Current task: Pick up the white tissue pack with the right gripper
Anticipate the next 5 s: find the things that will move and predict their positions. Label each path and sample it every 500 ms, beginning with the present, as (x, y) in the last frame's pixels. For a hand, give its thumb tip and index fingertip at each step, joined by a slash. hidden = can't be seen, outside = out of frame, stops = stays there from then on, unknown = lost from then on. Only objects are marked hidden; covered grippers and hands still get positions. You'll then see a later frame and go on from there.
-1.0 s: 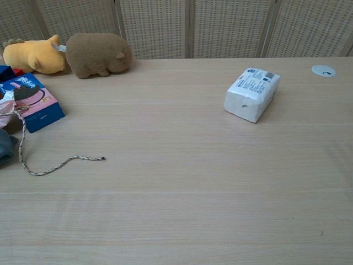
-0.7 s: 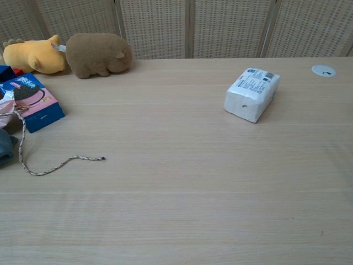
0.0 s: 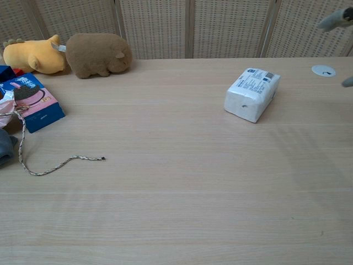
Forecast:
white tissue pack: (252, 94) (252, 94) (252, 94) (252, 94) (264, 96) (289, 106) (299, 110) (299, 110) (299, 110) (297, 111) (289, 108)
right robot hand: (342, 84)/(319, 26) (275, 91)/(250, 47) (256, 96)/(234, 60) (252, 108)/(229, 77) (270, 116)/(244, 82) (299, 126)/(269, 90) (305, 118)/(272, 82) (306, 117)/(269, 86) (319, 114)/(280, 85) (314, 121)/(277, 94) (304, 120)/(271, 92)

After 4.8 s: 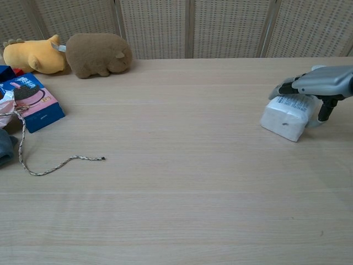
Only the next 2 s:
white tissue pack: (290, 112) (288, 99) (276, 31) (285, 10) (294, 1)
right robot hand: (305, 126)/(269, 98) (302, 109)/(274, 78) (287, 41)/(265, 10) outside outside

